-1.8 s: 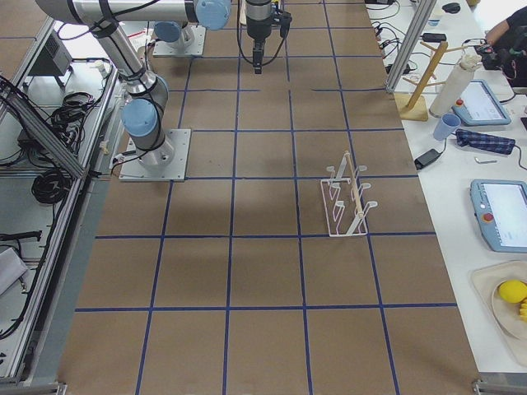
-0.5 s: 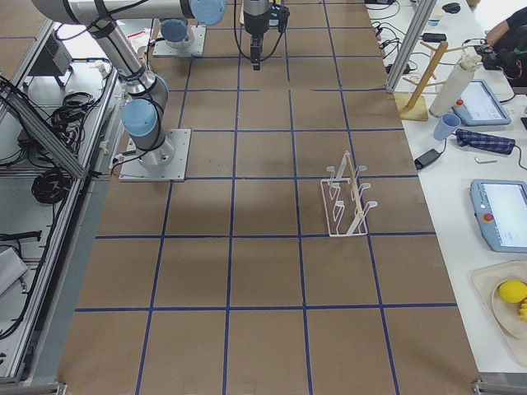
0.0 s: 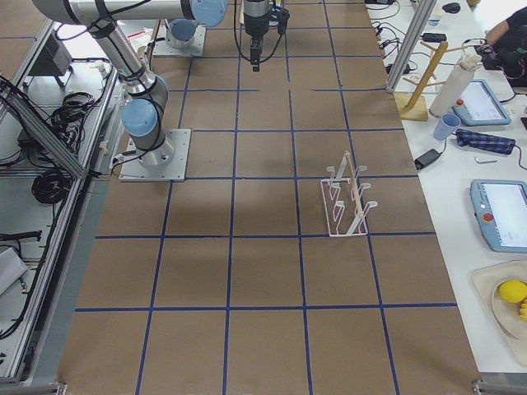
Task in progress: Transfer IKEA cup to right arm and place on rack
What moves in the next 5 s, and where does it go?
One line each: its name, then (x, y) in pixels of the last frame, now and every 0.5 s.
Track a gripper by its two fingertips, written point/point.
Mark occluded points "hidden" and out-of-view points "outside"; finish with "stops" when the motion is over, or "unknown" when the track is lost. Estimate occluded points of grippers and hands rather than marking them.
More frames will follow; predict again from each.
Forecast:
robot's left gripper: outside outside outside outside/(278, 5) (285, 3)/(276, 8) (281, 8)/(277, 10) (280, 6)/(279, 7) outside outside stops
robot's right gripper: (259, 55)/(256, 71) (258, 55)/(256, 72) (259, 55)/(257, 72) (260, 55)/(257, 72) (259, 54)/(256, 71) (260, 45)/(257, 64) (261, 17)/(258, 41) outside/(258, 25) outside/(257, 12) outside/(264, 15) outside/(272, 17)

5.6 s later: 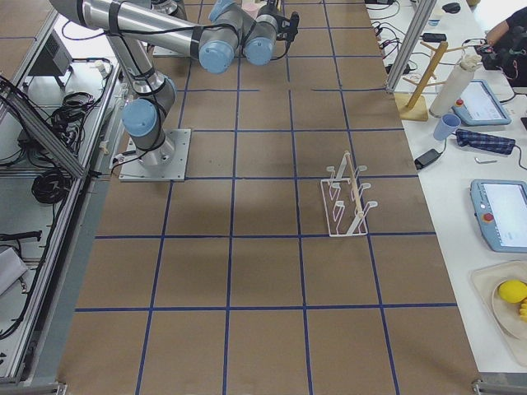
light blue cup: hidden hidden hidden hidden hidden hidden hidden hidden (263, 54) (277, 82) (293, 114)
robot's left gripper: outside outside outside outside outside outside (265, 5)/outside (264, 13)/outside (269, 25)/(270, 18) (280, 14)/(279, 20) outside
robot's right gripper: outside/(273, 13) outside/(271, 9) outside/(267, 6) outside/(265, 4) outside/(266, 1) outside/(267, 1) outside/(271, 3) (280, 3)/(275, 22) (272, 36)/(270, 56) (277, 76)/(280, 93) (298, 102)/(304, 116)

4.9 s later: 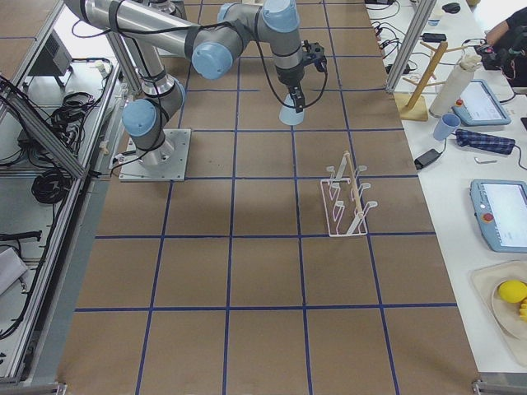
light blue cup: (291, 111) (304, 128) (317, 145) (327, 159) (328, 164) (329, 168) (328, 172) stops
robot's right gripper: (295, 99)/(301, 113) (312, 120)/(319, 133) (324, 133)/(331, 146) (328, 146)/(335, 159) (329, 151)/(336, 165) (328, 157)/(335, 170) (327, 162)/(334, 176) (326, 165)/(332, 180) (324, 163)/(332, 183) (316, 152)/(324, 173) (289, 106)/(291, 128)

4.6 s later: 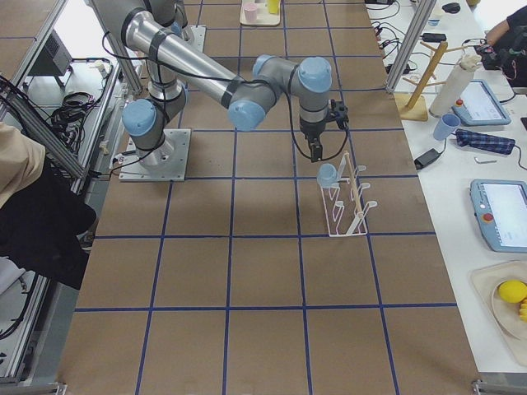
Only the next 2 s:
robot's right gripper: (309, 141)/(315, 162) (282, 91)/(283, 112) (262, 58)/(261, 78) (250, 53)/(249, 71) (250, 53)/(247, 70)

